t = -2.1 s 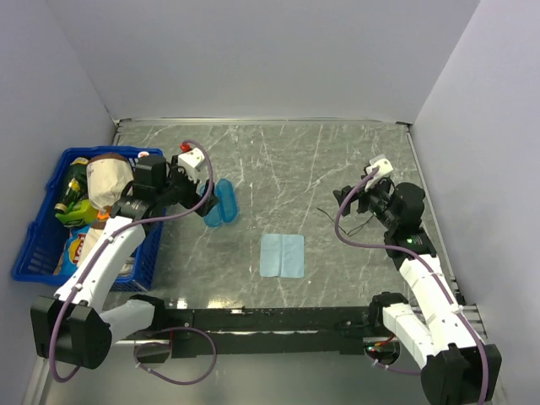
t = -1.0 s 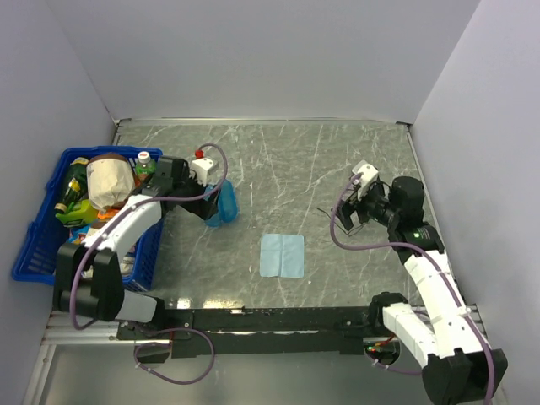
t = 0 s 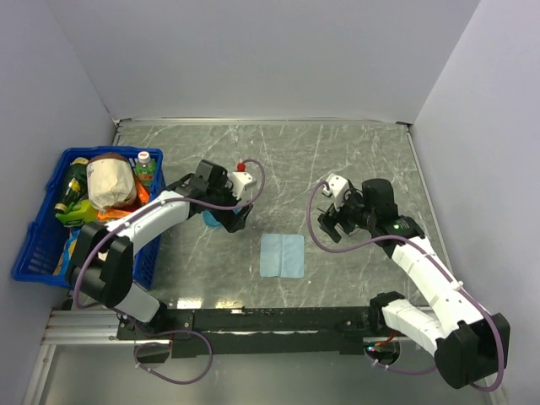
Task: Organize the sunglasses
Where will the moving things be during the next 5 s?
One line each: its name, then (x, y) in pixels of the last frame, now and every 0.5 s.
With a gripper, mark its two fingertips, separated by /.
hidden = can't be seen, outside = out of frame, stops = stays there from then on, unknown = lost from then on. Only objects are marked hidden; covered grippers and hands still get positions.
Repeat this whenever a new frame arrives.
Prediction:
robot's left gripper: (228, 208)/(243, 226) (219, 201)/(239, 217) (208, 194)/(230, 205) (197, 194)/(219, 200) (198, 200)/(218, 203) (202, 203)/(221, 206) (203, 204)/(222, 206) (204, 205)/(222, 207) stops
robot's right gripper: (321, 226)/(337, 205) (322, 223)/(339, 201) (321, 224)/(337, 201) (301, 220)/(313, 202) (266, 190)/(277, 180) (250, 193)/(261, 185) (244, 198)/(254, 192) (240, 197)/(252, 190) (240, 197)/(253, 190) (239, 201)/(249, 196) (232, 202)/(241, 197)

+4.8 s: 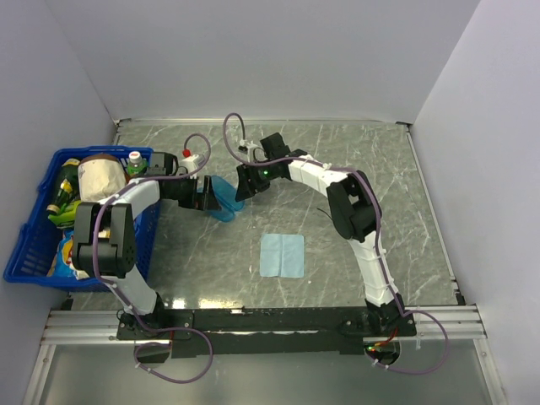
blue translucent glasses case: (224, 198) (222, 198) (224, 200) (227, 201) (231, 204) (231, 204) (232, 206) (233, 208) (234, 209) (236, 214) (231, 217)
robot's left gripper: (203, 206)/(220, 208) (201, 210)/(218, 213) (197, 208)/(215, 212) (201, 205)/(220, 207) (206, 204)/(224, 206) (207, 203)/(225, 203) (210, 201)/(226, 200) (213, 204)/(227, 202) (214, 203)/(225, 202) (216, 207)/(223, 206) (218, 207)/(224, 206)
robot's right gripper: (235, 201)/(245, 196) (233, 205)/(241, 202) (238, 205)/(241, 203) (242, 205)/(246, 202) (238, 202)/(244, 198) (247, 189)/(257, 184) (245, 200)/(249, 199) (244, 199)/(247, 199) (252, 200)/(255, 201) (247, 206)/(250, 206) (243, 210)/(244, 211)

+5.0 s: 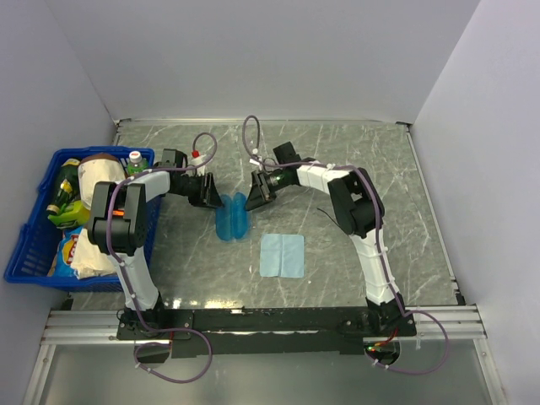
blue translucent glasses case: (231, 217) (224, 221) (220, 220) (220, 220) (221, 219) (220, 219) (221, 220) (222, 222) (223, 222) (221, 221) (218, 219)
robot's left gripper: (218, 207)/(224, 206) (221, 209)/(226, 208) (220, 209)/(228, 208) (222, 209)/(226, 208) (222, 207)/(227, 206) (221, 207)/(227, 206) (222, 207)/(227, 206) (223, 206)/(228, 205) (224, 207)/(228, 206) (228, 202)/(228, 202) (230, 201)/(230, 201)
robot's right gripper: (244, 210)/(245, 210) (233, 212)/(235, 212) (232, 213)/(234, 213) stops

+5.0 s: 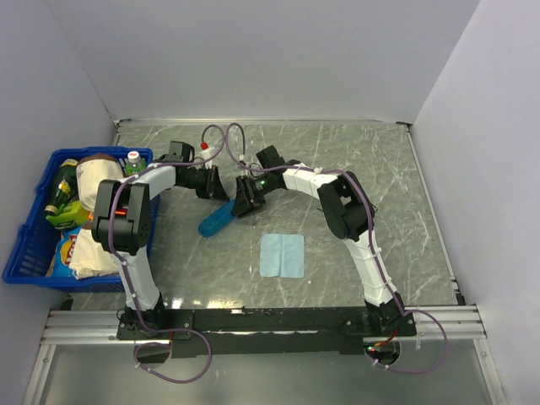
blue translucent glasses case: (218, 219) (218, 219) (219, 222) (219, 229) (222, 235) (234, 222) stops
robot's left gripper: (230, 201)/(230, 201) (226, 202)/(227, 202) (221, 207)/(222, 206) (217, 215)/(217, 215) (217, 221)/(217, 221) (226, 225)/(229, 224) (221, 211)/(226, 208) (222, 211)/(228, 208) (225, 215)/(233, 212) stops
robot's right gripper: (232, 214)/(238, 215) (231, 213)/(239, 214) (229, 214)/(234, 215) (227, 220)/(230, 221) (224, 224)/(227, 225) (227, 208)/(231, 209) (232, 210)/(239, 211) (237, 207)/(245, 208) (237, 210)/(244, 211) (237, 213)/(241, 213) (237, 215)/(242, 215)

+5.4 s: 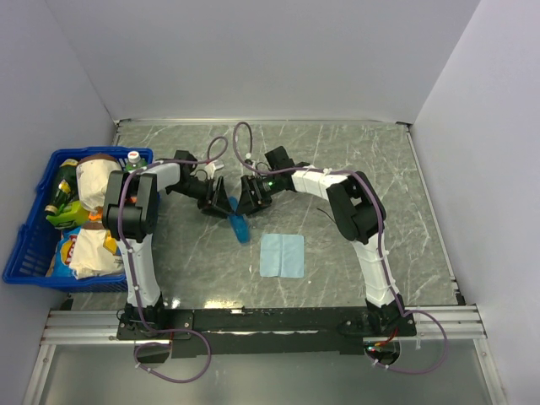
blue translucent glasses case: (238, 220) (238, 220) (239, 219) (241, 206) (244, 191) (246, 189) (246, 190) (244, 190) (239, 193) (240, 195) (246, 202)
robot's left gripper: (226, 216)/(234, 213) (221, 208)/(229, 204) (221, 208)/(229, 203) (221, 206)/(229, 201) (225, 195)/(234, 189) (238, 187)/(247, 180) (240, 184)/(248, 178) (239, 185)/(246, 180) (232, 185)/(238, 181) (234, 187)/(239, 184) (241, 194)/(244, 191)
robot's right gripper: (236, 215)/(245, 214) (233, 219)/(247, 214) (233, 225)/(246, 219) (240, 219)/(250, 213) (240, 196)/(250, 191) (241, 195)/(252, 191) (242, 194)/(253, 190) (238, 196)/(256, 188) (257, 181)/(267, 176) (245, 201)/(251, 196) (249, 201)/(255, 194)

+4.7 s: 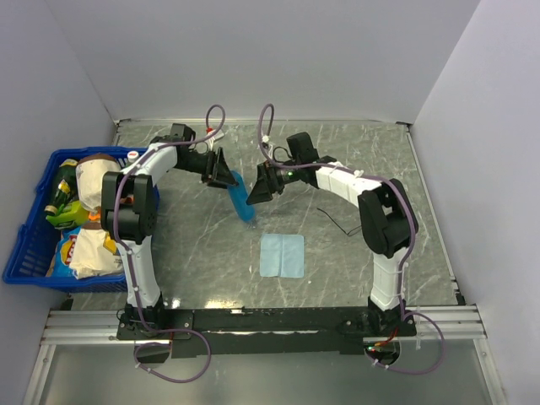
blue translucent glasses case: (240, 196) (248, 205) (248, 205) (248, 204) (249, 205) (248, 205) (246, 205) (248, 203) (250, 200) stops
robot's left gripper: (234, 188)/(239, 185) (244, 196)/(247, 194) (244, 196)/(246, 193) (245, 195)/(246, 192) (245, 196)/(246, 193) (246, 195)/(246, 192) (245, 196)/(246, 192) (242, 193)/(242, 190) (241, 199)/(245, 193) stops

